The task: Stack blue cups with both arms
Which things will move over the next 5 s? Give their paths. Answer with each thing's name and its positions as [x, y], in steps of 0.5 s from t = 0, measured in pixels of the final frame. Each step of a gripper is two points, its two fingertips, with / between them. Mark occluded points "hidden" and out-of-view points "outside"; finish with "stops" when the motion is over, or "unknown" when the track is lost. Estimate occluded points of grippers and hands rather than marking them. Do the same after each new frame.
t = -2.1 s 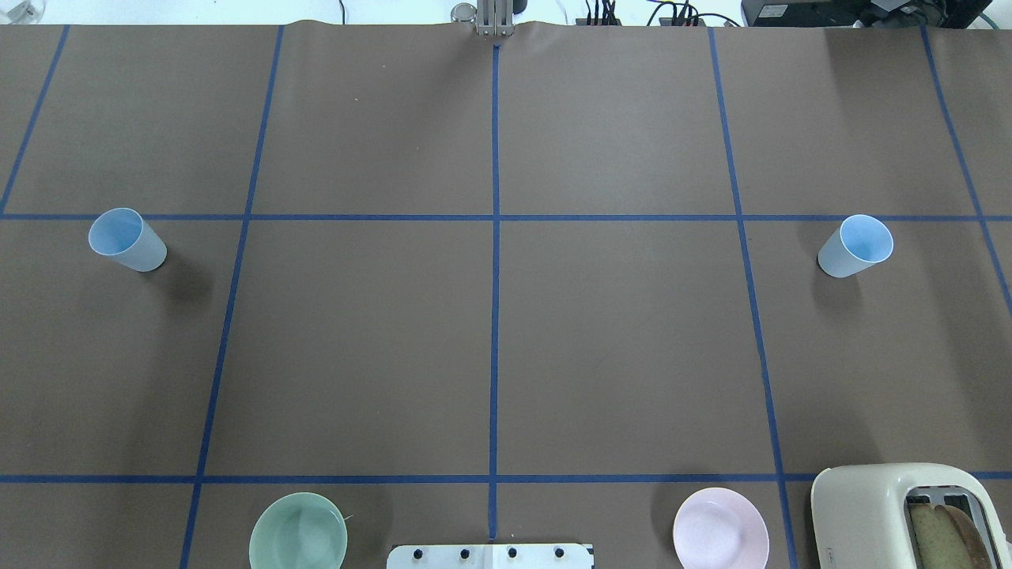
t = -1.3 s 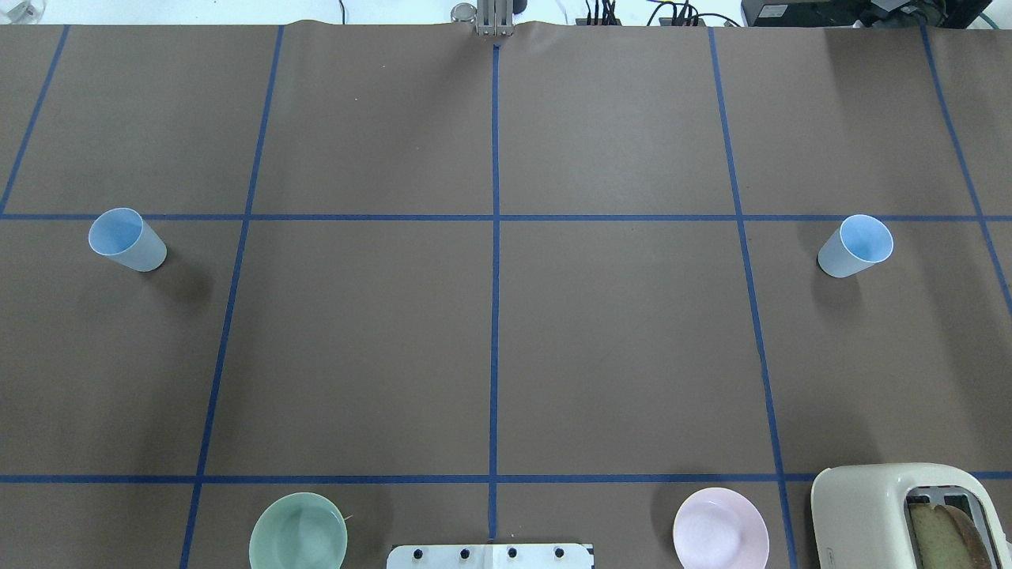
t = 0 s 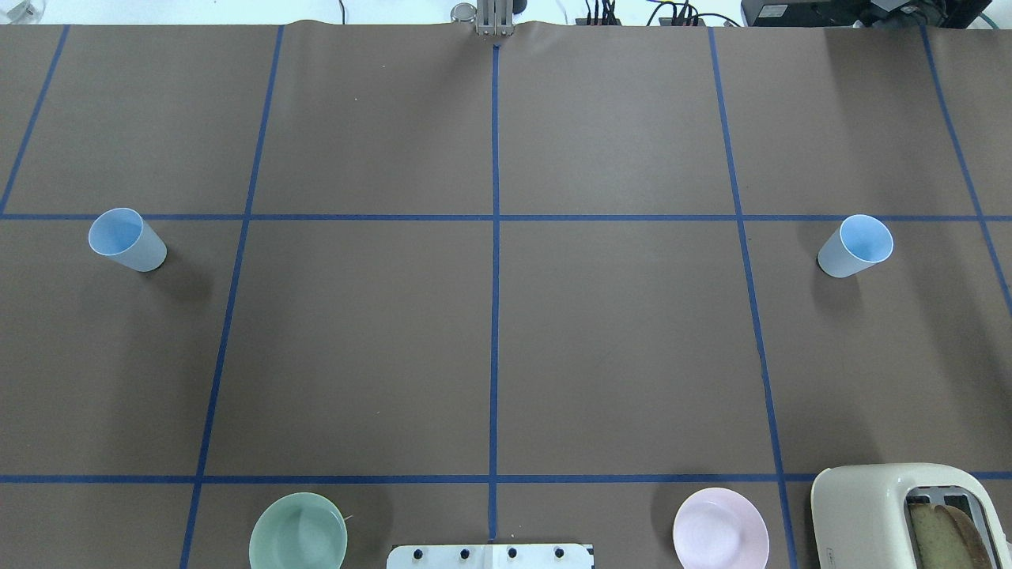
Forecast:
light blue cup: [126, 239] [126, 239] [127, 238] [129, 234] [134, 230] [155, 218] [236, 227] [340, 243] [444, 259] [486, 280] [489, 291]
robot's left gripper: outside [15, 246]/[71, 252] [74, 262]/[125, 270] [102, 275]/[134, 281] [124, 276]/[125, 276] [137, 274]/[137, 275] [219, 240]/[220, 240] [359, 247]/[360, 247] [445, 285]/[445, 285] [466, 317]/[467, 317] [470, 327]/[471, 327]

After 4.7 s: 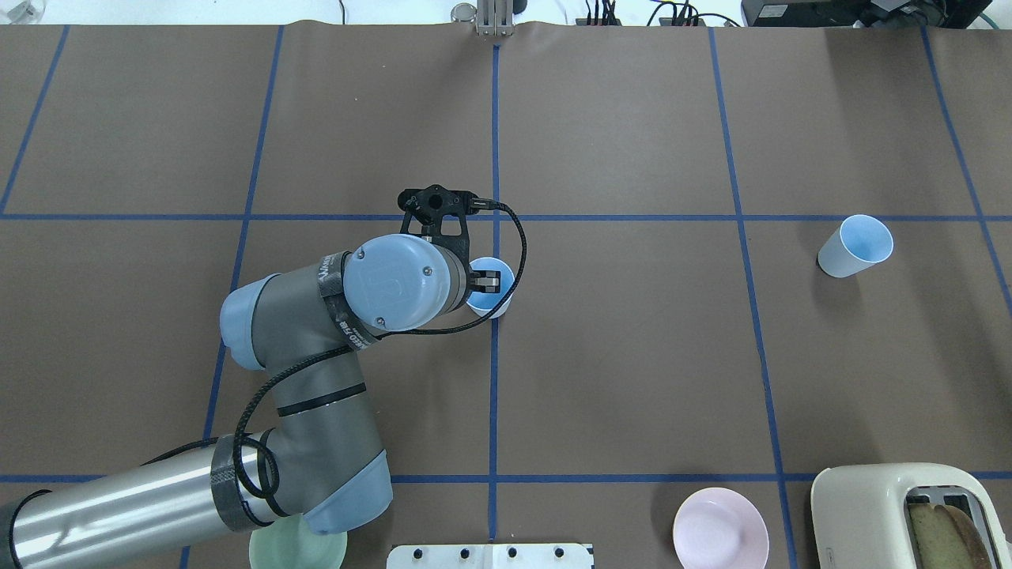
robot's left gripper: [469, 323]/[469, 323] [471, 328]/[471, 328] [452, 322]/[492, 323] [343, 268]/[405, 273] [113, 195]/[176, 212] outside outside outside outside stops
robot's right gripper: outside outside outside outside [1002, 107]/outside [948, 143]/[1007, 128] [926, 201]/[981, 186] [886, 242]/[938, 223] [872, 235]/[923, 217] [869, 240]/[905, 226] [871, 231]/[873, 231]

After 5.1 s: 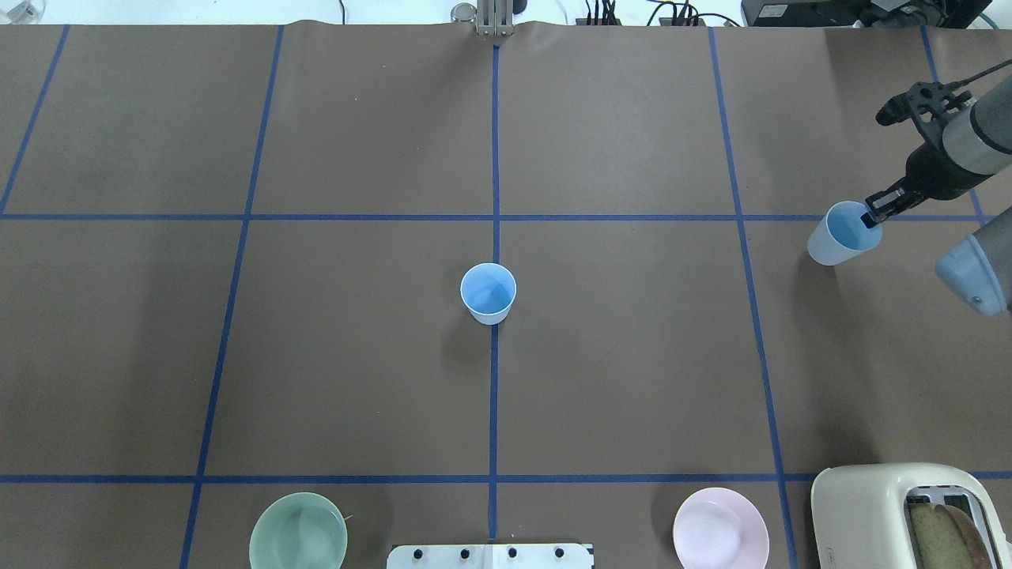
light blue cup: [844, 232] [762, 178] [644, 202] [534, 241] [488, 283] stops
robot's right gripper: [865, 223]/[866, 223] [800, 169]/[801, 169] [664, 182]/[665, 182] [548, 250]/[550, 250] [512, 291]/[514, 291] [508, 282]/[510, 282] [512, 281]/[514, 281] [506, 283]/[520, 284] [499, 240]/[563, 241] [649, 125]/[713, 116] [862, 100]/[924, 81]

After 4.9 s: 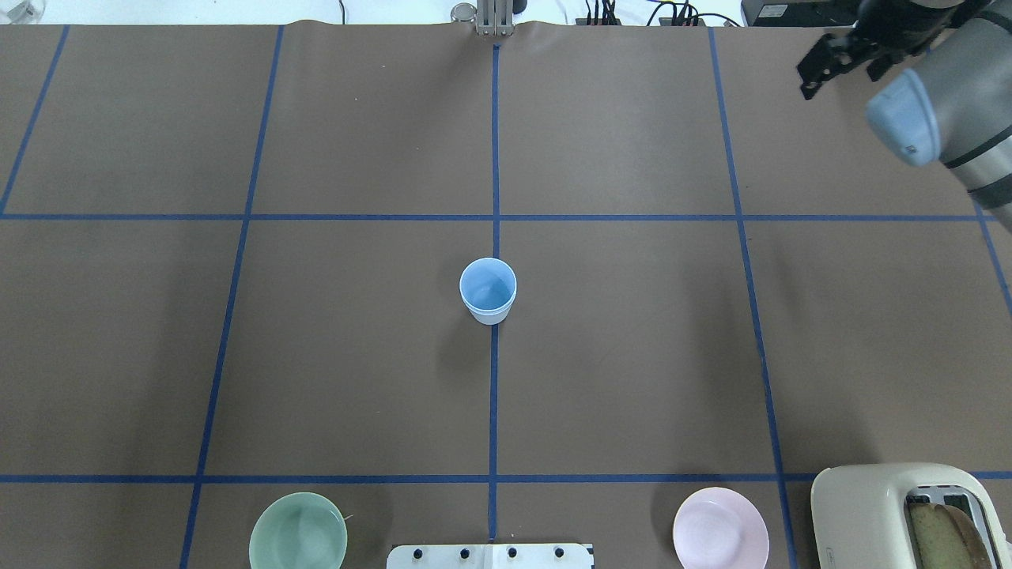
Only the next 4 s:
robot's right gripper: [803, 96]/[865, 78] [977, 138]/outside outside outside outside outside outside outside outside

